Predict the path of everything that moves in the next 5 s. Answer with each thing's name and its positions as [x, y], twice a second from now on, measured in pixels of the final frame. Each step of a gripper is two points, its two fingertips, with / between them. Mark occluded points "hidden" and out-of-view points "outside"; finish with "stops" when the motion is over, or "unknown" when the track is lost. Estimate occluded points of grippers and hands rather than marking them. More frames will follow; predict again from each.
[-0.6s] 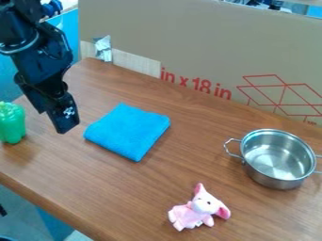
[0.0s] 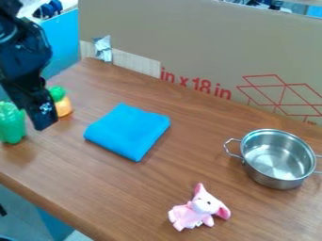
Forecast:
green bell pepper: [10, 122] [10, 122] [10, 122] [10, 122] [10, 123] [10, 123] [4, 124] [33, 123] [83, 120] [119, 128] [155, 137]
robot gripper: [46, 126]/[24, 107] [37, 121]/[16, 103] [27, 117]/[9, 100] [18, 113]/[1, 96] [13, 111]/[1, 99] [8, 110]/[2, 104] [0, 108]/[0, 103] [30, 108]/[28, 104] [79, 108]/[74, 104] [117, 116]/[112, 111] [154, 124]/[149, 119]

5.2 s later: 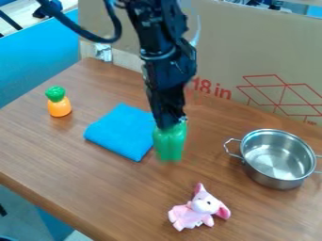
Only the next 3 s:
green bell pepper: [170, 140] [175, 147] [179, 150] stops
robot gripper: [170, 127]/[165, 122] [176, 134]/[171, 129] [178, 136]/[168, 127] [172, 123]/[150, 105] [135, 118]/[110, 99] [91, 117]/[66, 100] [65, 116]/[40, 101]

